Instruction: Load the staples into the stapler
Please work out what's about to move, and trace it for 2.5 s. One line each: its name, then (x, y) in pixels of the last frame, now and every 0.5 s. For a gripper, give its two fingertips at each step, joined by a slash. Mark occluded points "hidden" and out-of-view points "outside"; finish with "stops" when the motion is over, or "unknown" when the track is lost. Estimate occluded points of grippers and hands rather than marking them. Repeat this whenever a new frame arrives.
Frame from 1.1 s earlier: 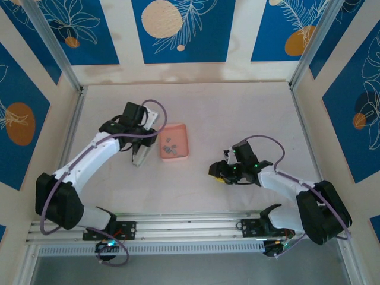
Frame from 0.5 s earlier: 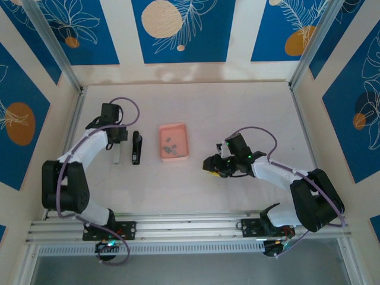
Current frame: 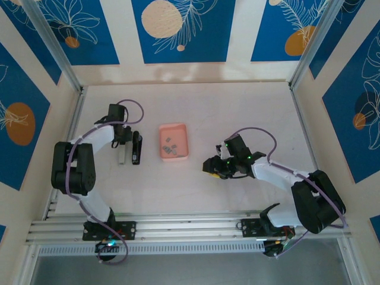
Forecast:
light gray stapler: (123, 148) (132, 147) (138, 147) (142, 147) stops
black stapler: (137, 148) (143, 147) (148, 147) (152, 147) stops
robot's left gripper: (121, 136)/(126, 136) (128, 135)/(133, 135) (142, 133)/(147, 133) (115, 118)/(137, 118) (108, 146)/(129, 146) (108, 135)/(129, 134)
robot's right gripper: (203, 170)/(209, 173) (203, 169)/(210, 172) (203, 169)/(210, 172) (221, 143)/(236, 149) (244, 140)/(263, 142) (237, 137)/(256, 135)

